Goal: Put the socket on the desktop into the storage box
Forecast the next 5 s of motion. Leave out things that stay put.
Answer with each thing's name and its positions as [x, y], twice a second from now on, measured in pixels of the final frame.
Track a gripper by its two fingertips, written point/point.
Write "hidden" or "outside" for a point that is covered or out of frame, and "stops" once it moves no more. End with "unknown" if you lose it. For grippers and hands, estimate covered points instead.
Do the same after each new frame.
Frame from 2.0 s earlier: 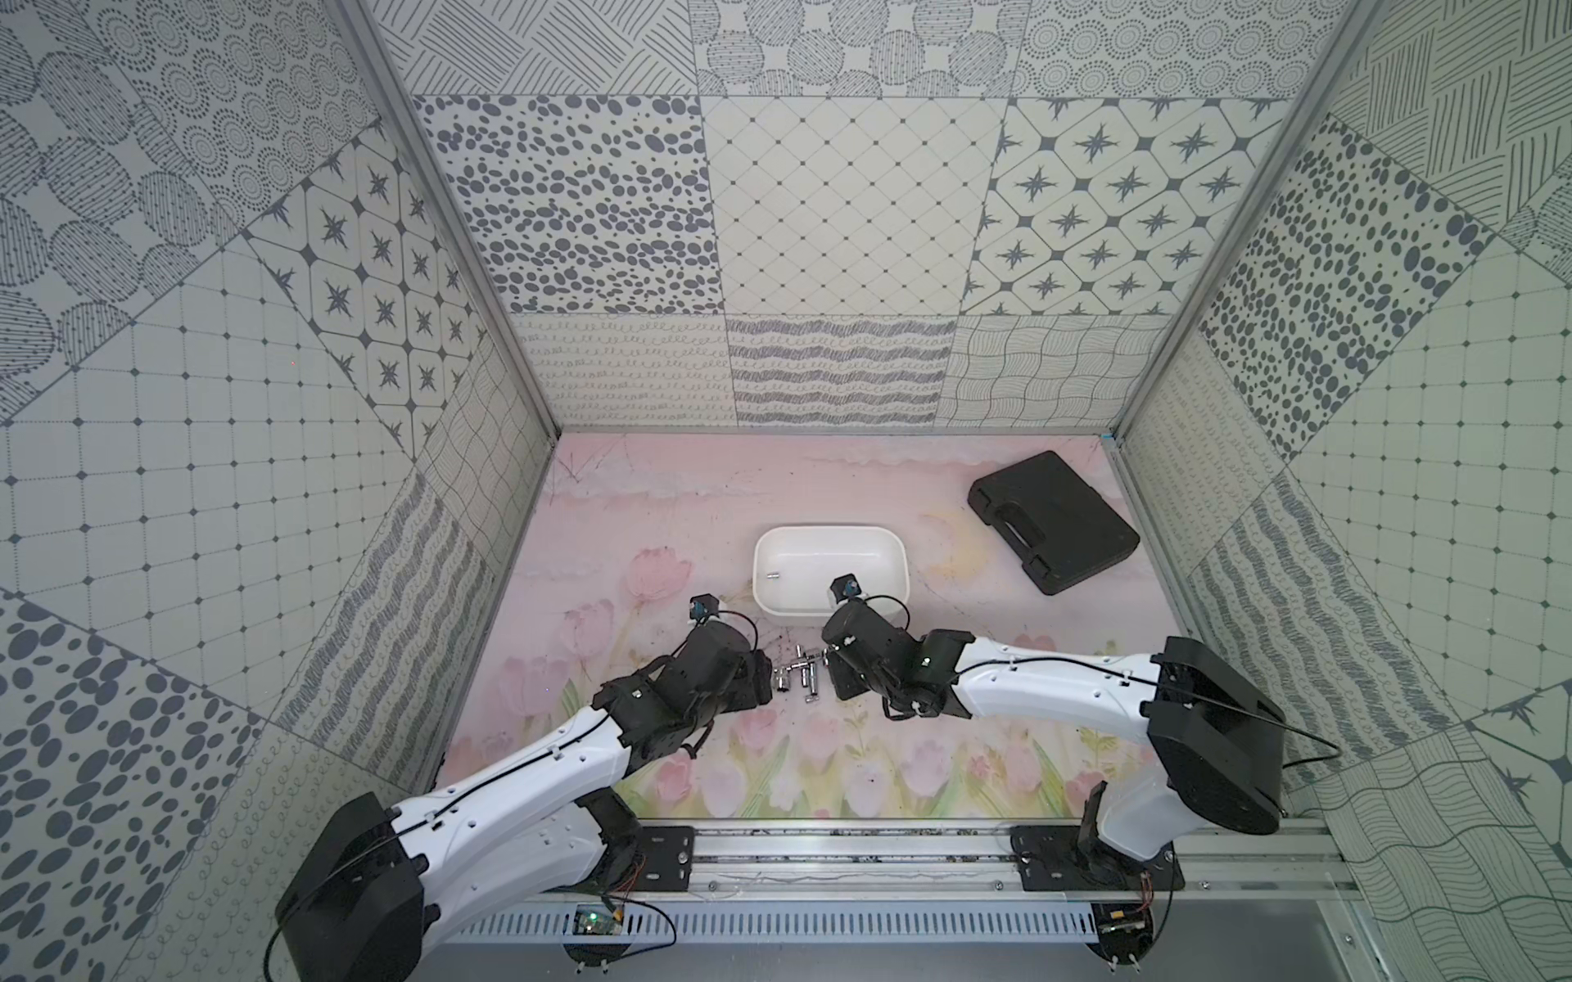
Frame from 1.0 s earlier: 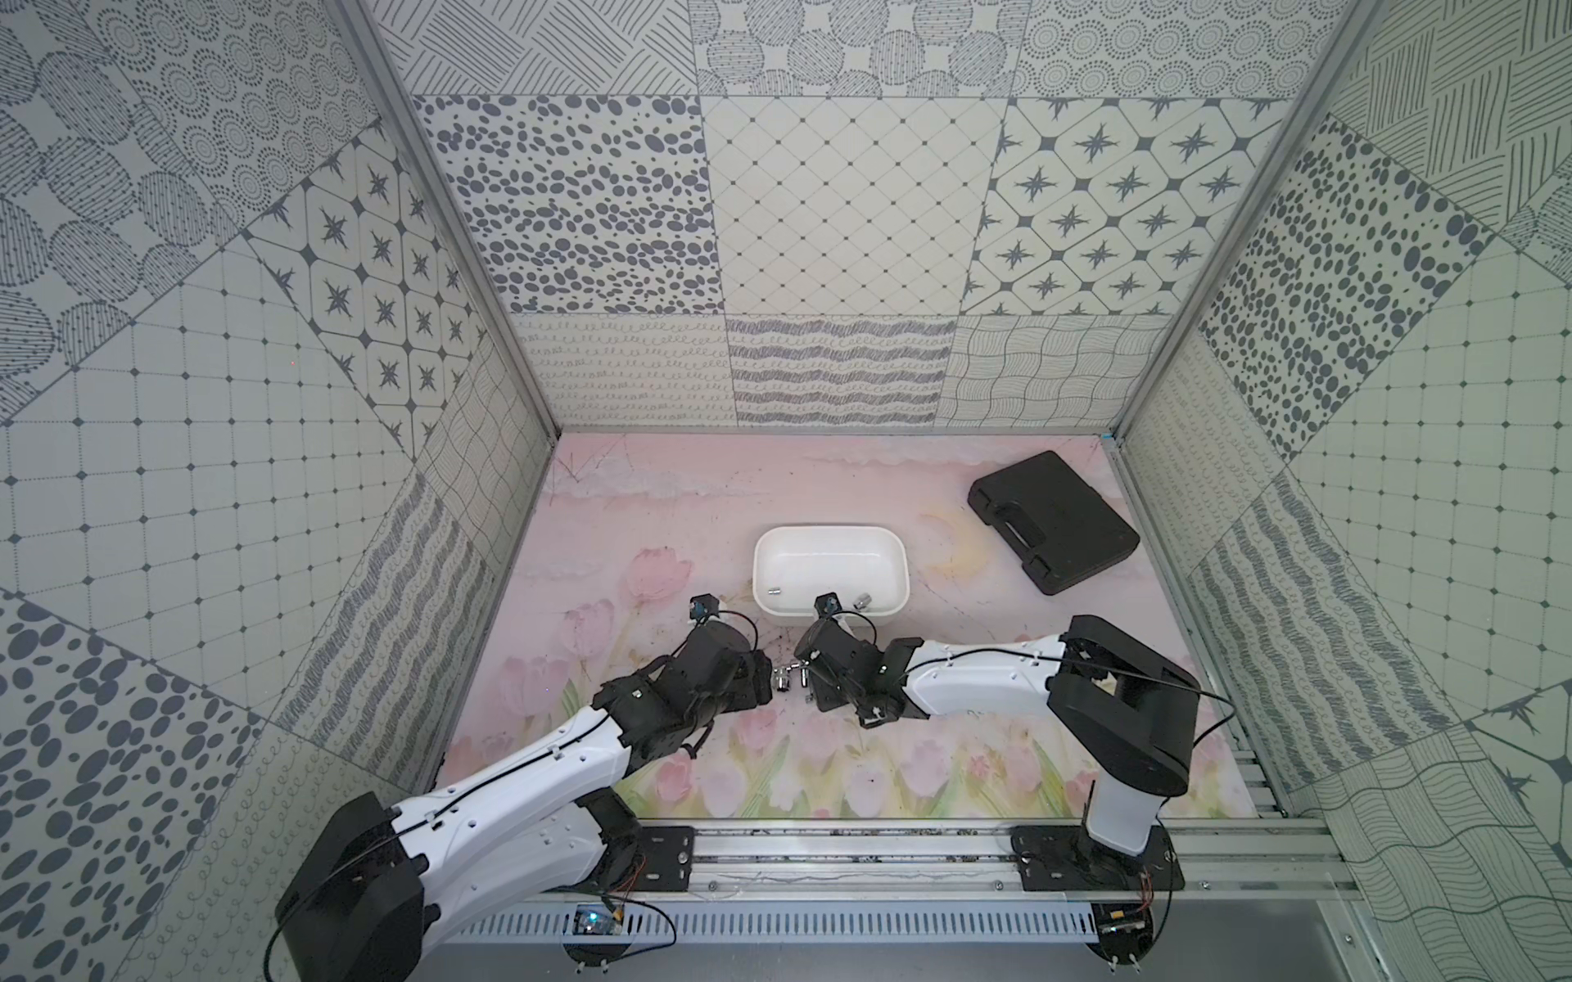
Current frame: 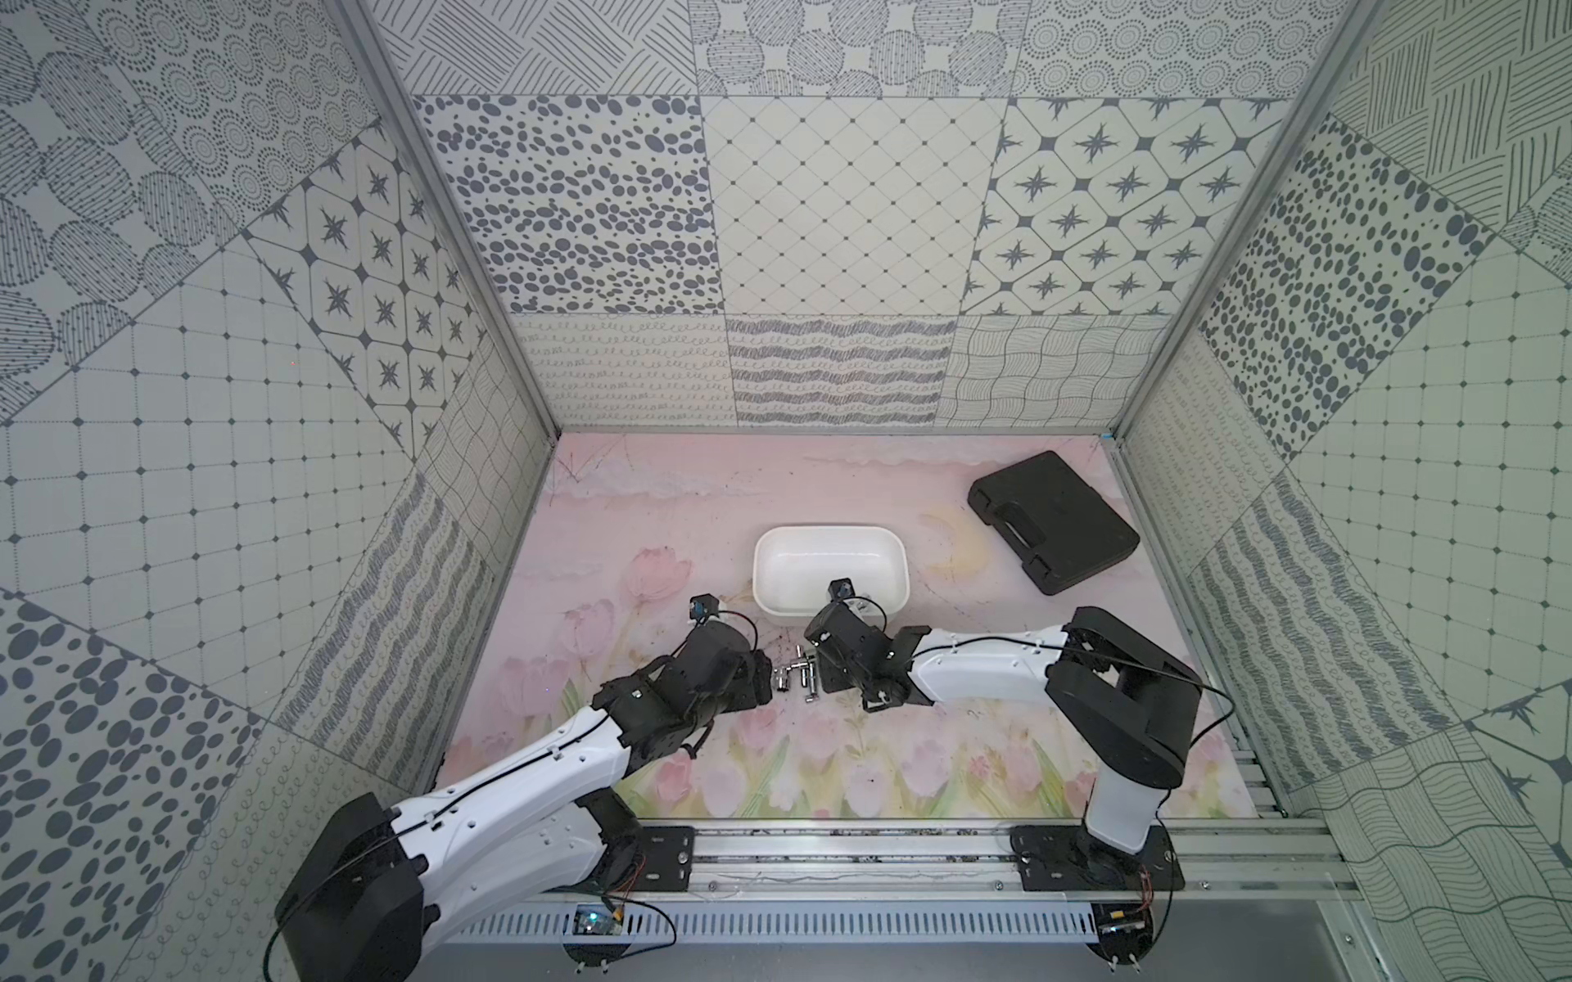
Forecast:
left gripper: [766, 660]/[766, 695] [766, 660]/[766, 695] [766, 660]/[766, 695] [766, 660]/[766, 695] [778, 660]/[783, 692] [788, 673]/[807, 687] [784, 675]/[802, 687] [784, 675]/[798, 687] [786, 677]/[796, 687] [792, 672]/[802, 682] [805, 642]/[819, 651]
right gripper: [818, 663]/[825, 678] [831, 647]/[839, 662] [824, 581]/[831, 597] [828, 577]/[837, 601] [903, 606]/[919, 647] [958, 639]/[970, 687] stops

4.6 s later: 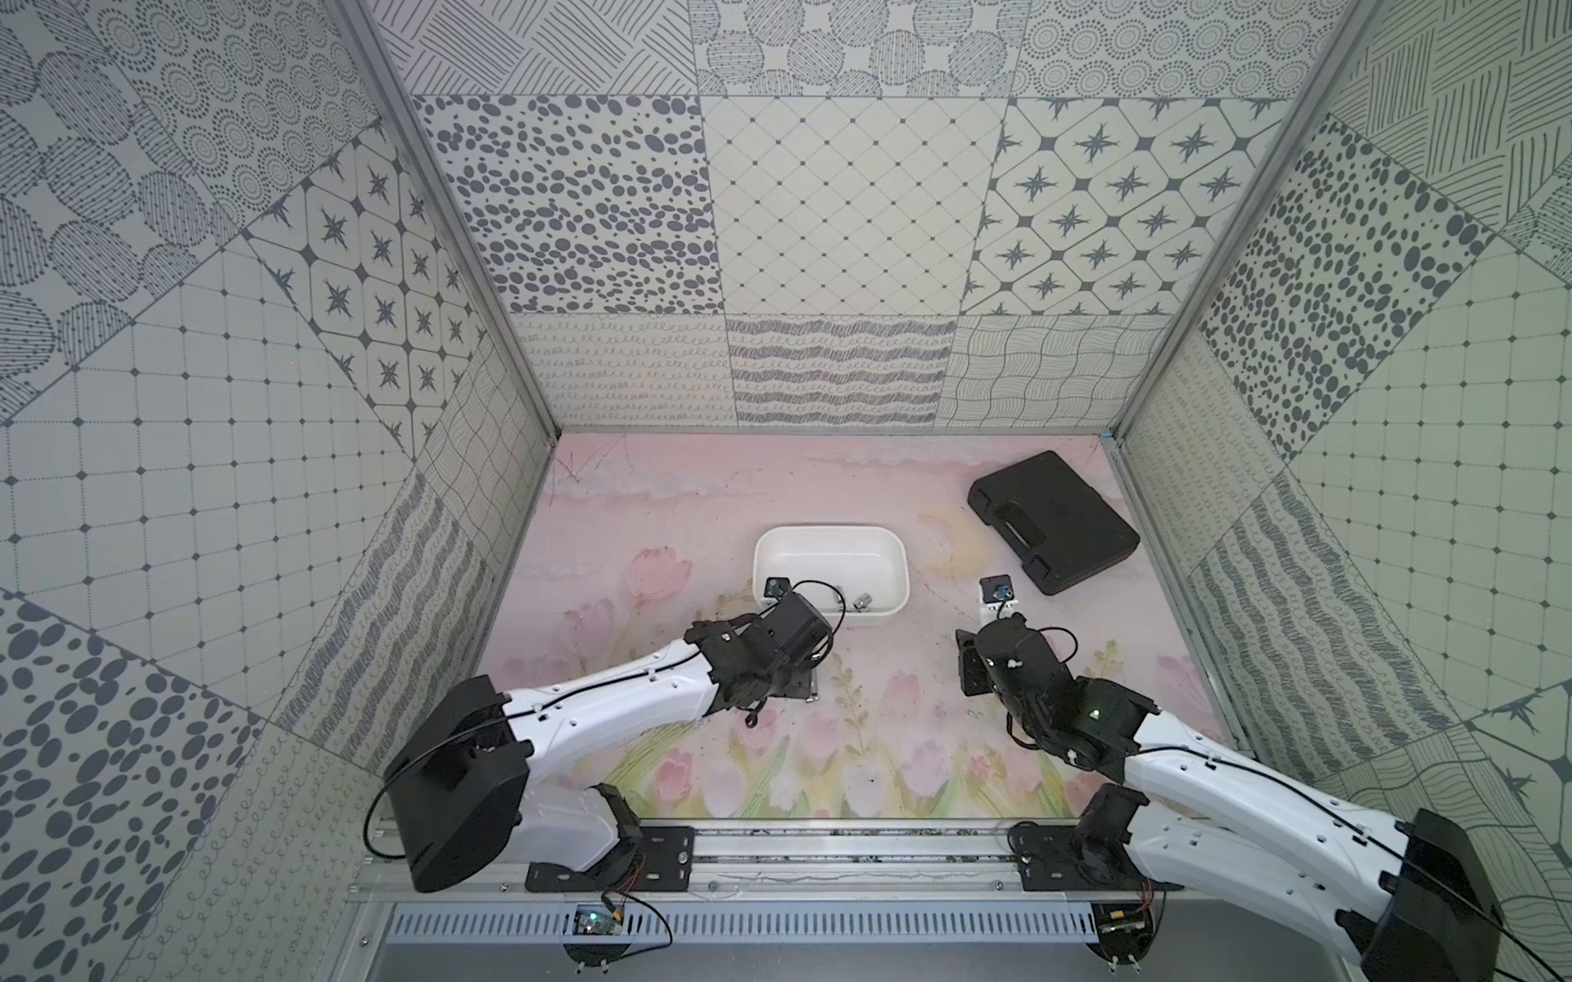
left gripper: [793, 670]/[803, 680] [808, 635]/[822, 644] [823, 600]/[842, 608] [826, 583]/[846, 593] [784, 635]/[792, 659] [752, 678]/[752, 712] [763, 677]/[763, 710] stops
right gripper: [958, 641]/[968, 687] [951, 643]/[965, 691] [944, 644]/[962, 694] [925, 649]/[946, 699] [857, 665]/[876, 706] [802, 678]/[819, 712] [798, 678]/[813, 710] [799, 675]/[814, 706] stops

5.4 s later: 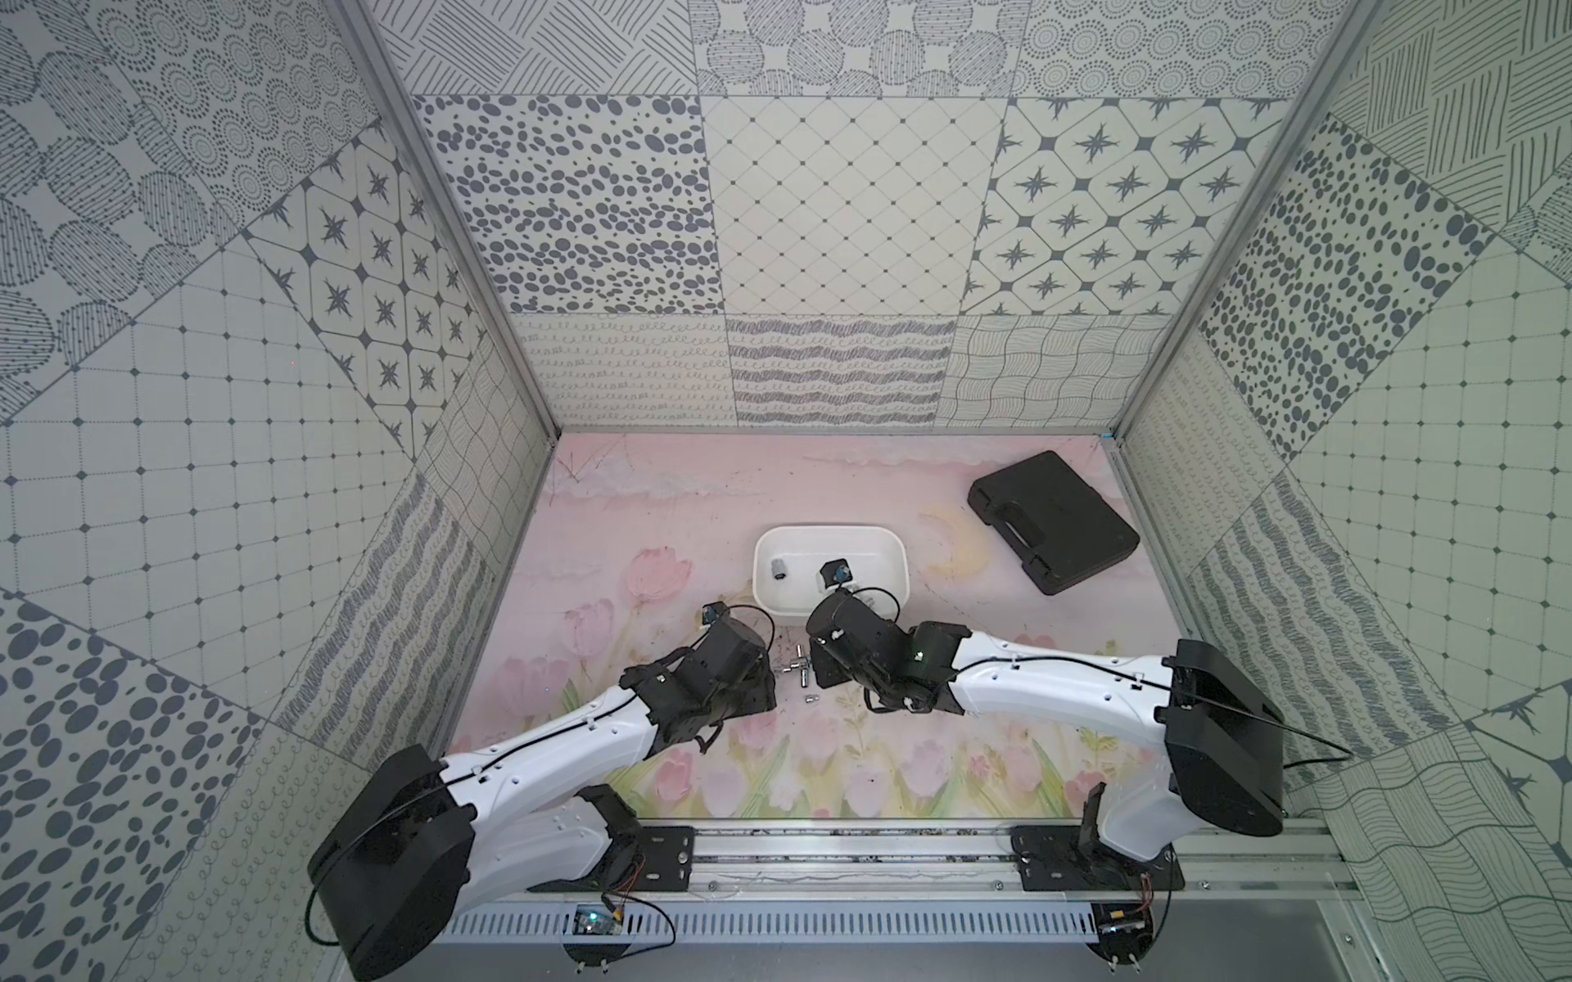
silver socket: [811, 658] [814, 671] [820, 686] [828, 705] hidden hidden hidden hidden hidden hidden hidden
right gripper: [813, 663]/[823, 680] [818, 606]/[828, 625] [829, 602]/[839, 631] [826, 687]/[840, 721] [803, 724]/[818, 752] [793, 744]/[808, 766] [801, 753]/[811, 768] [830, 655]/[840, 673] [832, 602]/[842, 617] [829, 572]/[842, 592] [838, 562]/[850, 599]

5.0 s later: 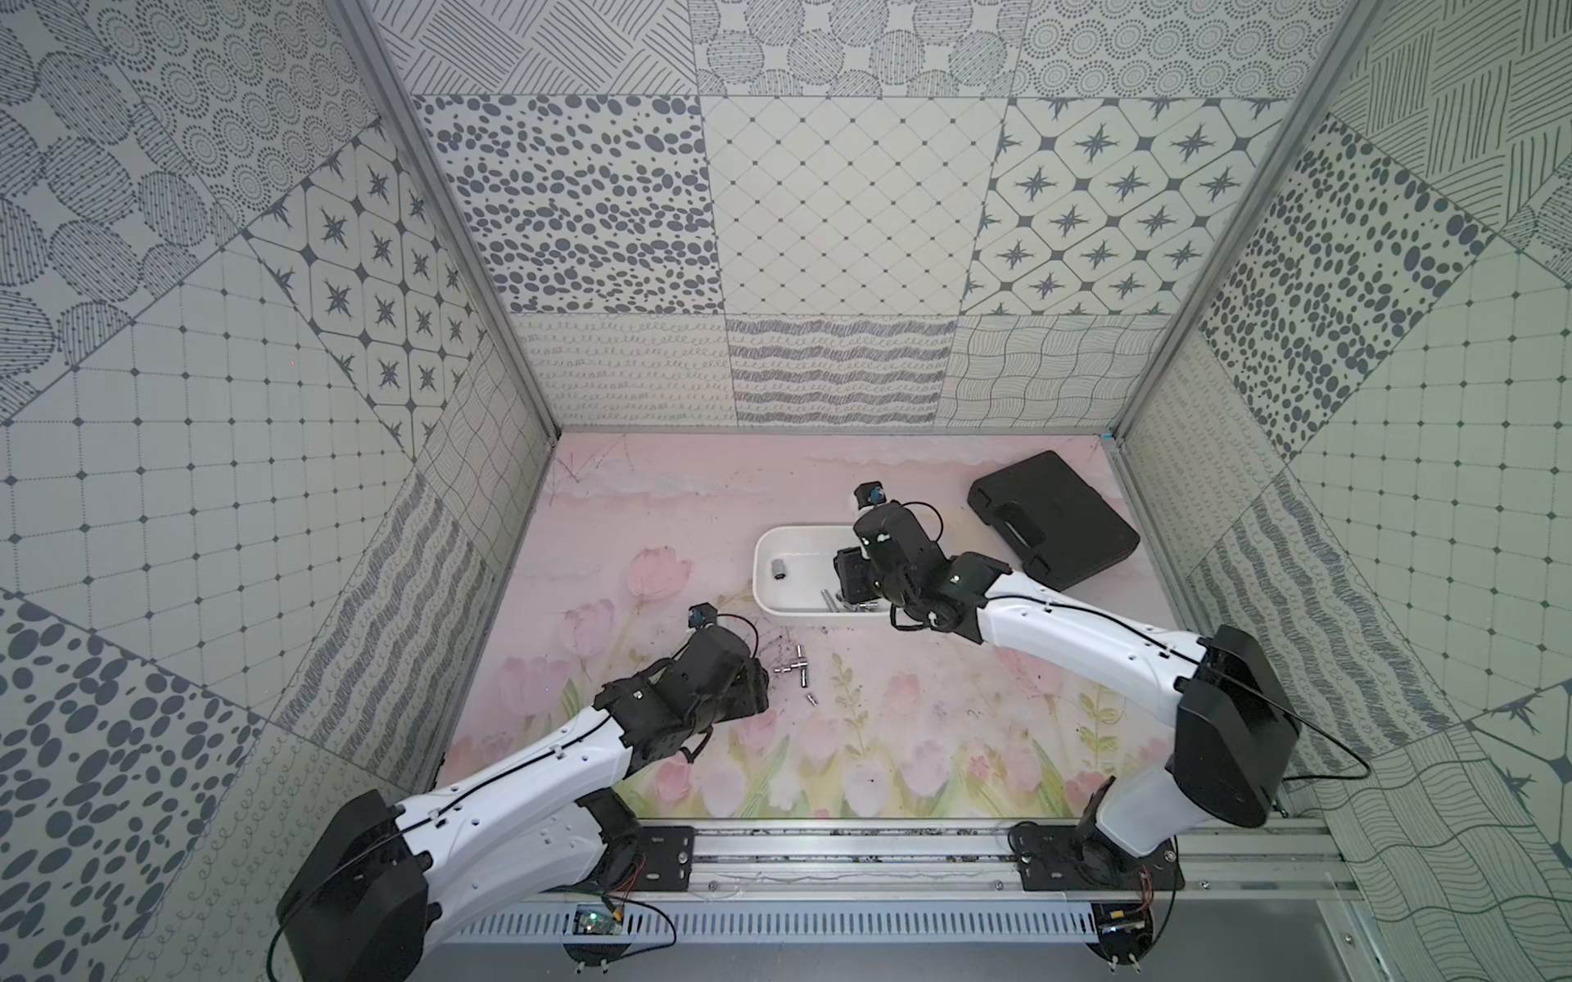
small silver socket: [811, 697] [811, 697] hidden hidden hidden hidden hidden hidden hidden [865, 574] [860, 574]
right gripper: [838, 562]/[850, 599] [838, 665]/[867, 712] [813, 741]/[838, 773] [804, 729]/[824, 756] [809, 733]/[821, 748] [828, 714]/[839, 730] [846, 610]/[856, 628] [838, 582]/[847, 601] [842, 572]/[852, 604] [828, 675]/[842, 709] [786, 709]/[806, 741]

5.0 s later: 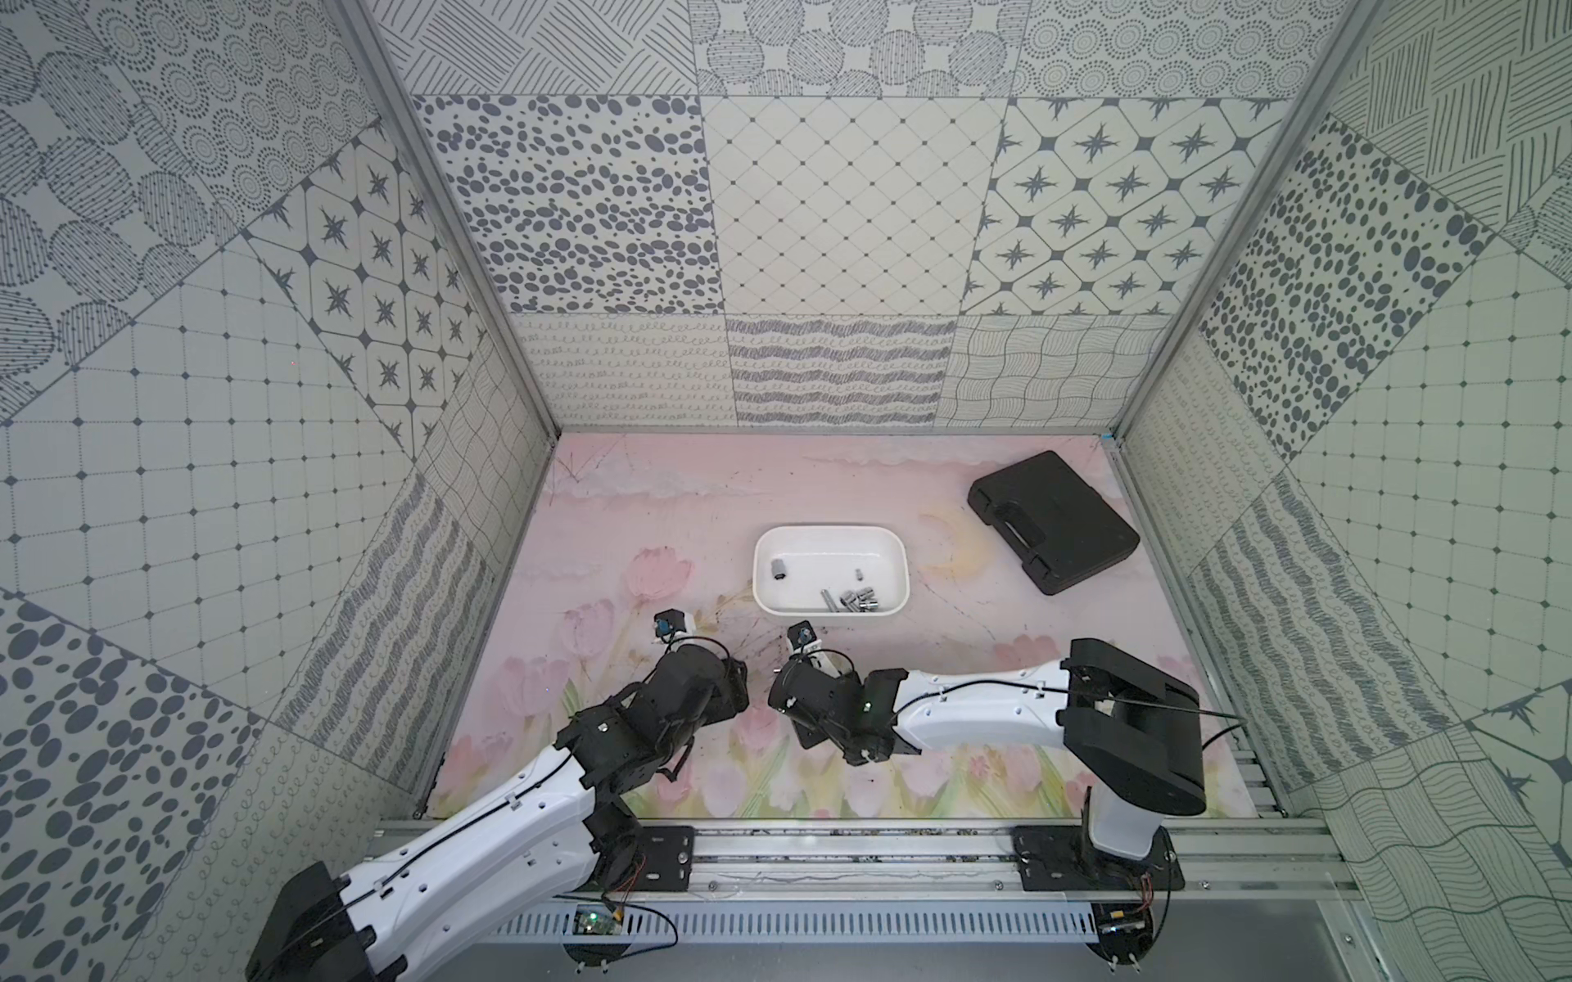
silver socket: hidden hidden hidden hidden [801, 672] [804, 687] [806, 705] hidden hidden hidden hidden
left gripper: [744, 665]/[744, 705] [743, 665]/[744, 705] [742, 665]/[744, 705] [742, 665]/[744, 705] [743, 666]/[744, 705] [760, 677]/[757, 713] [798, 700]/[789, 734] [820, 729]/[808, 761] stops
right gripper: [786, 709]/[806, 741] [782, 700]/[800, 730] [784, 694]/[797, 719] [797, 700]/[807, 717] [823, 678]/[832, 693] [831, 610]/[842, 631] [840, 577]/[852, 606] [897, 589]/[911, 631] [919, 592]/[933, 638] [926, 599]/[938, 648] [928, 604]/[943, 653]

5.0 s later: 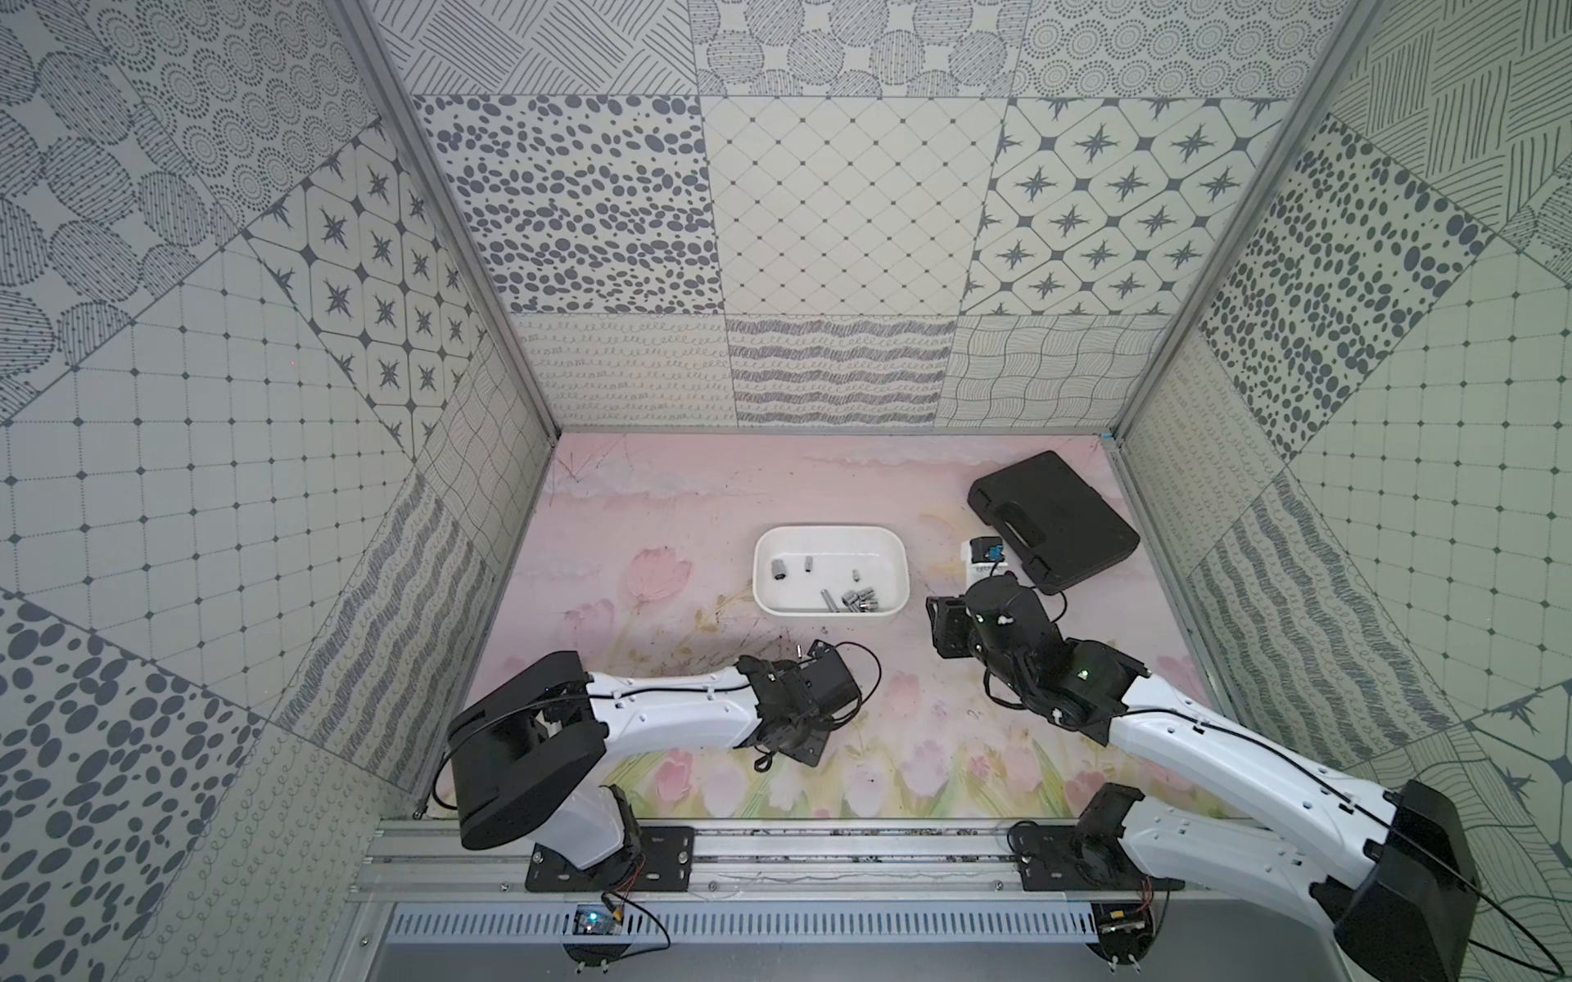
silver socket: hidden hidden hidden hidden hidden hidden [850, 563] [863, 569] [878, 580] [887, 589] [887, 589]
left gripper: [820, 739]/[813, 751] [825, 729]/[818, 741] [877, 627]/[868, 637] [875, 572]/[862, 582] [877, 574]/[852, 582] [842, 597]/[820, 611] [806, 661]/[783, 678] [807, 685]/[783, 696] [816, 682]/[791, 689] [818, 670]/[796, 677] [813, 670]/[801, 675]
right gripper: [928, 604]/[943, 653] [936, 619]/[953, 668] [947, 638]/[962, 689] stops

